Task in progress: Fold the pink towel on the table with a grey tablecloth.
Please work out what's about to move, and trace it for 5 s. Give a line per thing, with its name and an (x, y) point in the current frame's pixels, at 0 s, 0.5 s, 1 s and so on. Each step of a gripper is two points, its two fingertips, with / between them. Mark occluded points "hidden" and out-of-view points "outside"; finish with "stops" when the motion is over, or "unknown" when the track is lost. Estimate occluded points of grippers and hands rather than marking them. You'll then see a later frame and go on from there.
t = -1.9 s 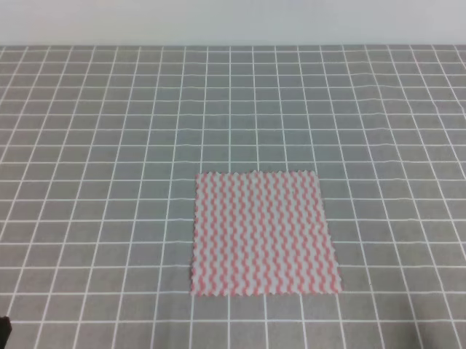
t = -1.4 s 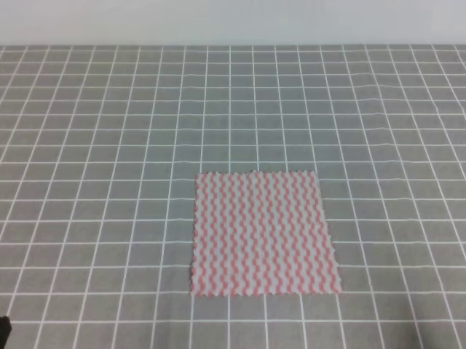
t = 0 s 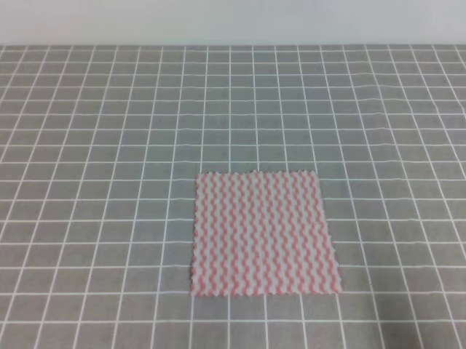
left gripper: outside (26, 277)/(27, 336) (84, 267)/(84, 305) (129, 247)/(124, 286) (183, 254)/(184, 290) (216, 258)/(220, 292) stops
right gripper: outside outside outside (426, 250)/(424, 265) (363, 257)/(363, 275) (330, 261)/(332, 282) (335, 261)/(334, 287) (325, 259)/(324, 289) (320, 265)/(322, 296) (316, 258)/(320, 288) (313, 254)/(323, 282)

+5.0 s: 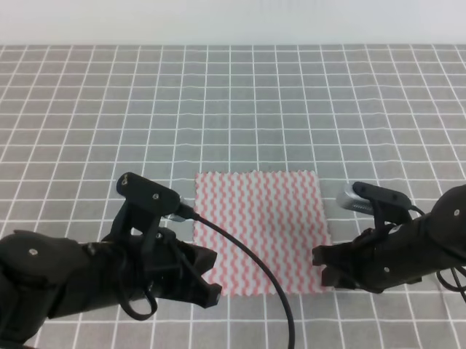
pink zigzag towel: (262, 234) (257, 232) (251, 224) (251, 221) (251, 219) (251, 219) (251, 219) (251, 219) (251, 219) (252, 218) (254, 215)
left gripper: (216, 255)/(220, 292) (205, 249)/(206, 299) (207, 254)/(203, 303) (207, 261)/(210, 295) (204, 265)/(210, 290) (204, 265)/(210, 288) (209, 266)/(218, 289) (208, 268)/(215, 288) (209, 273)/(214, 285) (207, 268)/(211, 275) (206, 253)/(209, 259)
right gripper: (313, 254)/(323, 282) (299, 229)/(308, 257) (288, 201)/(298, 225) (289, 198)/(299, 219) (290, 196)/(300, 216) stops

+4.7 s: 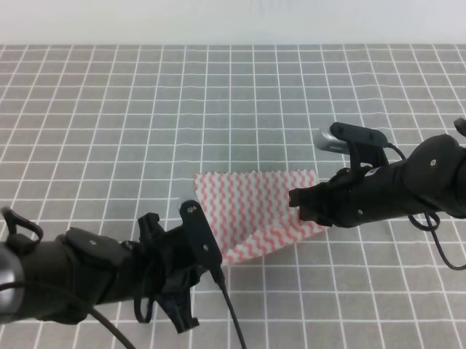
pink zigzag towel: (252, 217) (255, 214) (258, 210) (260, 207) (261, 205) (261, 203) stops
left gripper: (205, 262)/(208, 269) (206, 246)/(210, 253) (205, 226)/(208, 233) (203, 214)/(205, 221) (204, 208)/(207, 215) (205, 199)/(208, 206) (208, 199)/(210, 206) (206, 198)/(208, 204) (206, 190)/(209, 196) (204, 185)/(206, 191) (210, 186)/(215, 204)
right gripper: (290, 197)/(300, 217) (293, 194)/(303, 214) (293, 193)/(304, 213) (299, 188)/(310, 209) (301, 181)/(312, 203) (298, 175)/(309, 198) (296, 171)/(307, 194) (293, 169)/(304, 194) (291, 167)/(301, 192) stops

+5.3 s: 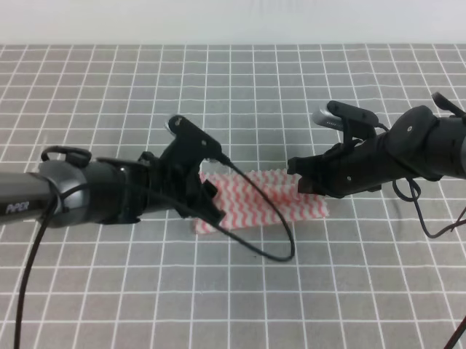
left gripper: (214, 187)/(221, 212) (207, 145)/(219, 170) (210, 143)/(223, 168) (213, 152)/(226, 178) (227, 166)/(237, 190) (239, 188)/(245, 210) (240, 197)/(245, 219) (240, 197)/(245, 219) (238, 188)/(244, 211) (232, 167)/(242, 192) (232, 167)/(242, 192)
right gripper: (288, 166)/(299, 190) (288, 166)/(299, 190) (289, 164)/(299, 188) (293, 161)/(303, 185) (295, 159)/(305, 184) (295, 157)/(305, 182) (297, 151)/(306, 175) (300, 143)/(307, 165) (295, 140)/(302, 161) (282, 142)/(289, 164) (293, 145)/(302, 168)

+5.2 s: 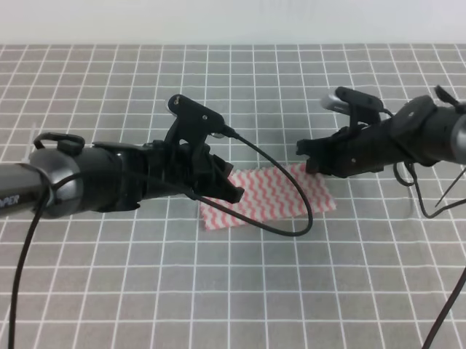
left gripper: (232, 167)/(242, 192) (245, 168)/(252, 188) (260, 205)/(259, 223) (248, 218)/(252, 234) (239, 216)/(245, 232) (239, 205)/(241, 221) (240, 193)/(237, 207) (263, 187)/(265, 200) (258, 203)/(262, 217) (259, 203)/(262, 218) (233, 184)/(243, 202)
right gripper: (297, 147)/(307, 170) (302, 141)/(308, 167) (304, 152)/(310, 183) (298, 158)/(305, 189) (297, 172)/(306, 204) (296, 175)/(304, 207) (294, 174)/(301, 207) (281, 166)/(285, 198) (271, 169)/(276, 202) (273, 177)/(280, 209) (273, 178)/(280, 210)

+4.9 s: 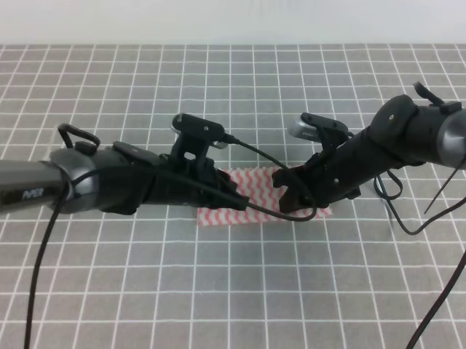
left gripper: (237, 185)/(247, 203) (221, 170)/(234, 189) (218, 161)/(231, 180) (222, 183)/(231, 196) (224, 196)/(231, 205) stops
right gripper: (273, 178)/(280, 210) (273, 178)/(280, 210) (272, 177)/(280, 209) (271, 174)/(278, 206) (277, 168)/(284, 202) (295, 160)/(302, 196) (305, 155)/(312, 193) (304, 154)/(310, 193) (304, 155)/(311, 193) (305, 155)/(318, 193) (285, 129)/(285, 169)

